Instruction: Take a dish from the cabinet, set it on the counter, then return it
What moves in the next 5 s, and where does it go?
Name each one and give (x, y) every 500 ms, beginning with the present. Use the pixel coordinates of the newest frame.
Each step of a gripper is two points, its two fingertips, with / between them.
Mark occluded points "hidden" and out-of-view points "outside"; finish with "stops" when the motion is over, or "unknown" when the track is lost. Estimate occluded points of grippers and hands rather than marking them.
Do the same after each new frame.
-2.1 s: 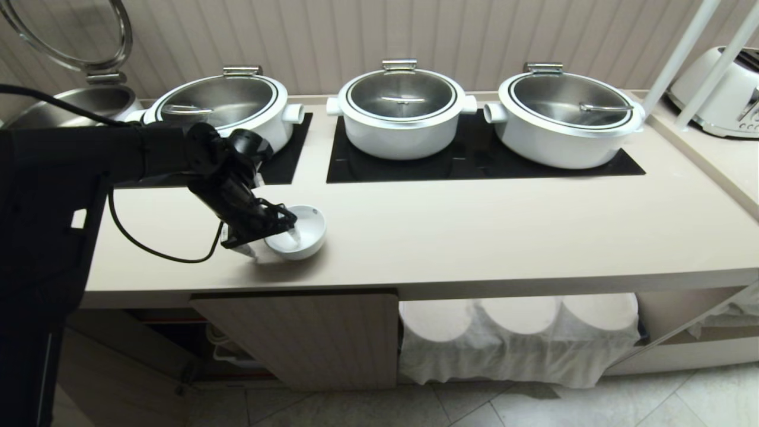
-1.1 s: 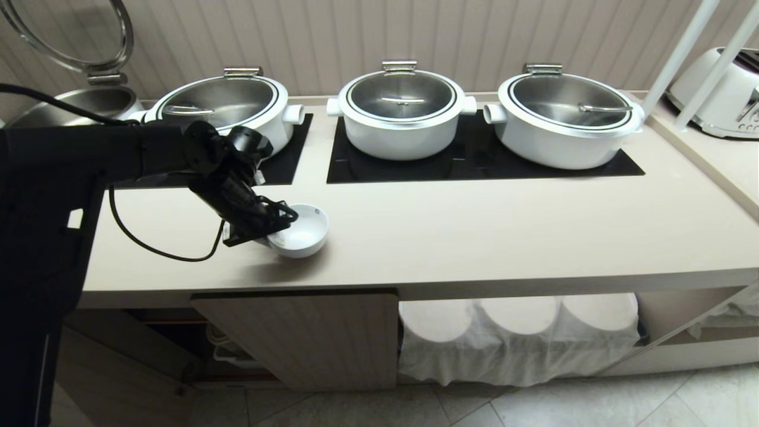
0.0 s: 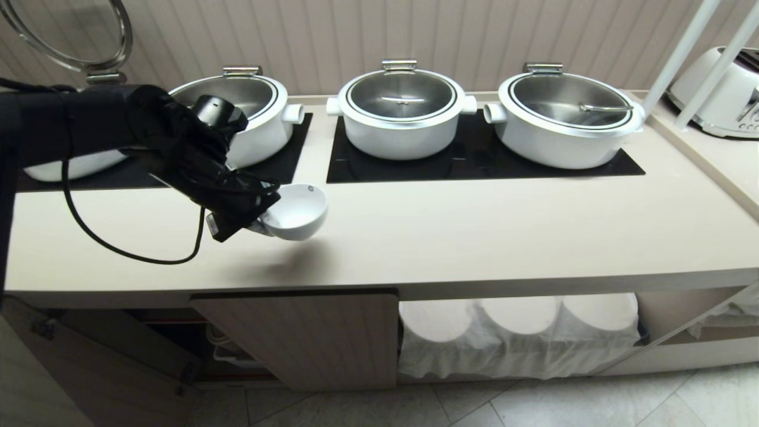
white bowl: (293, 212) (254, 262) (202, 353) (180, 406) (177, 421) (176, 425) (176, 425) hidden hidden hidden hidden
robot's left gripper: (264, 230)/(270, 226) (227, 275)/(234, 271) (164, 366)/(172, 363) outside outside outside outside outside outside stops

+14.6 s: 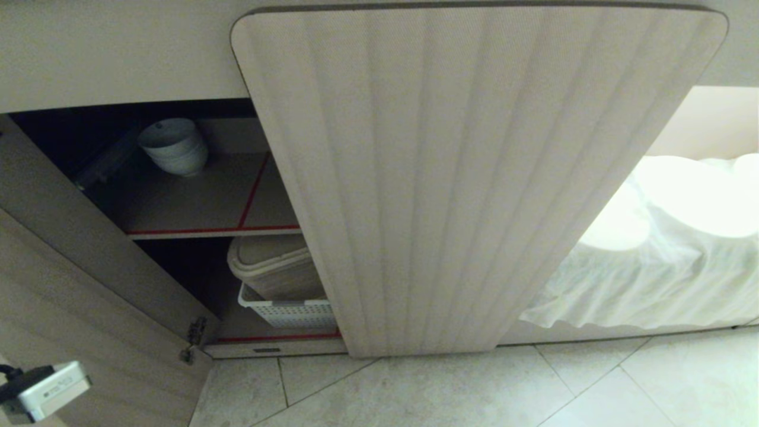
white bowl: hidden (175, 424) (190, 403) (205, 380) (216, 351) (224, 316) (231, 292) (236, 286) (239, 276) (235, 256) (232, 235)
robot's left gripper: outside outside outside/(158, 426) (174, 393)/(182, 387) (191, 366)/(198, 360) (199, 329)/(205, 323) (205, 312)/(210, 306) (210, 304)/(216, 299) (212, 299)/(217, 294) (211, 280)/(216, 274) (206, 260)/(210, 255)

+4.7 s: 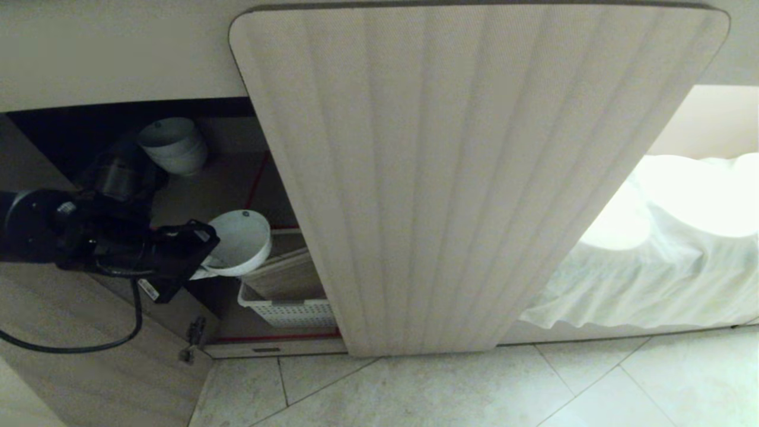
white bowl: (234, 243) (231, 228) (234, 219) (239, 211) (237, 200) (235, 196) (237, 195) (241, 195) (242, 191) (243, 189) (244, 184)
robot's left gripper: (210, 267)/(214, 262) (206, 249)/(210, 244) (209, 242)/(212, 237) (217, 233)/(220, 228) (217, 221)/(220, 217) (213, 217)/(216, 212) (216, 219)/(219, 214) (220, 218)/(223, 213) (222, 215)/(225, 210) (224, 211)/(226, 207) (224, 208)/(226, 204)

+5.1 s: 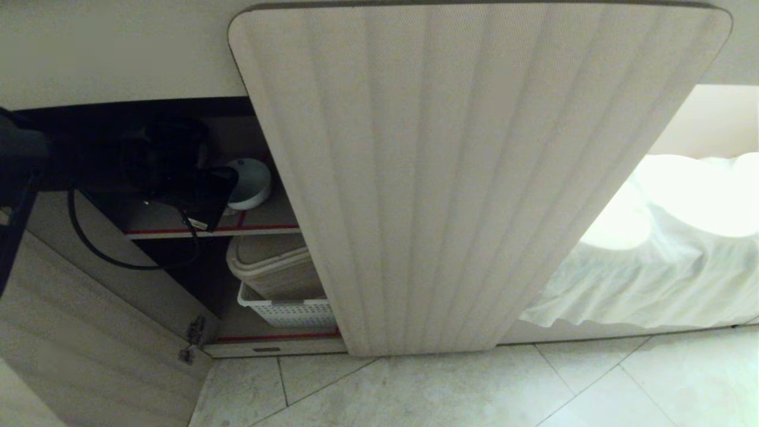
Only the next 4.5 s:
robot's left gripper: (225, 208)/(227, 203) (227, 209)/(229, 204) (228, 210)/(230, 205) (228, 204)/(229, 199) (227, 203)/(229, 198) (226, 204)/(227, 199) (226, 204)/(228, 199) (224, 211)/(231, 193) (220, 217)/(233, 185) (219, 222)/(233, 185)

